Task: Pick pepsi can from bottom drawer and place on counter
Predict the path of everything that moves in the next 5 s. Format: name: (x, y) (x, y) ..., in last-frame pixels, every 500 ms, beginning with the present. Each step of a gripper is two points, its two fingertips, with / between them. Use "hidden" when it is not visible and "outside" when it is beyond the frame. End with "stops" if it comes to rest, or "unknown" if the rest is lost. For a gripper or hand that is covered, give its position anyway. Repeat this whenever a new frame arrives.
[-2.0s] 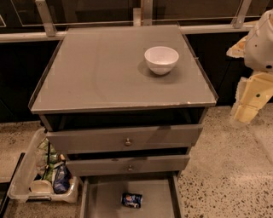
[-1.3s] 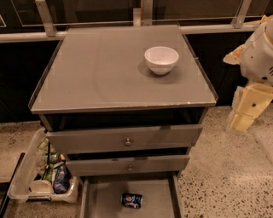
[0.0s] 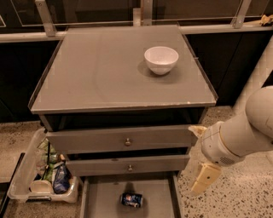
robot gripper with yellow fingers: (189, 128)/(193, 193) (183, 136)/(185, 199) (169, 154)/(164, 209) (164, 163)/(156, 215) (160, 166)/(149, 214) (160, 166)/(148, 214) (161, 165)/(150, 210) (161, 166)/(152, 208) (156, 169)/(152, 209) (155, 170)/(151, 210) (149, 175)/(147, 215)

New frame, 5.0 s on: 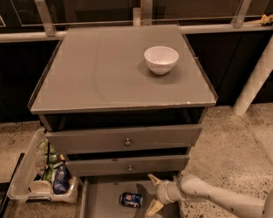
blue Pepsi can: (132, 200) (132, 200) (132, 200) (132, 200) (132, 200) (132, 200) (132, 199) (133, 199) (137, 199) (144, 195) (151, 187)
robot gripper with yellow fingers: (149, 175)/(147, 215) (143, 180)/(141, 216) (140, 184)/(138, 216) (140, 185)/(136, 216) (141, 185)/(134, 216) (140, 186)/(132, 216) (137, 191)/(132, 209) (138, 190)/(133, 209) (143, 189)/(138, 209) (149, 185)/(146, 205) (154, 178)/(153, 198)

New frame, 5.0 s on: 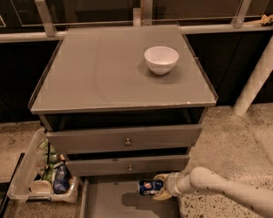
blue Pepsi can: (151, 187) (153, 180) (156, 172) (158, 166) (159, 163) (161, 155) (161, 146) (153, 131) (145, 120) (140, 101) (131, 78)
robot gripper with yellow fingers: (154, 178)/(153, 198) (158, 169)/(156, 191) (162, 161)/(160, 184) (164, 154)/(162, 178) (164, 151)/(162, 175) (166, 142)/(164, 169) (165, 132)/(165, 161) (157, 115)/(158, 146) (150, 102)/(151, 136) (144, 85)/(145, 115) (135, 66)/(135, 93)

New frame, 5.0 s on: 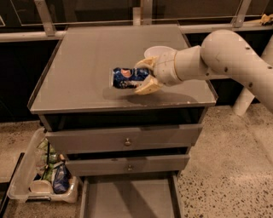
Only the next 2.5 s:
blue Pepsi can: (131, 78) (122, 66) (115, 63) (115, 64) stops
robot gripper with yellow fingers: (135, 66)/(135, 93) (128, 55)/(126, 80) (121, 52)/(118, 76) (121, 54)/(117, 77) stops

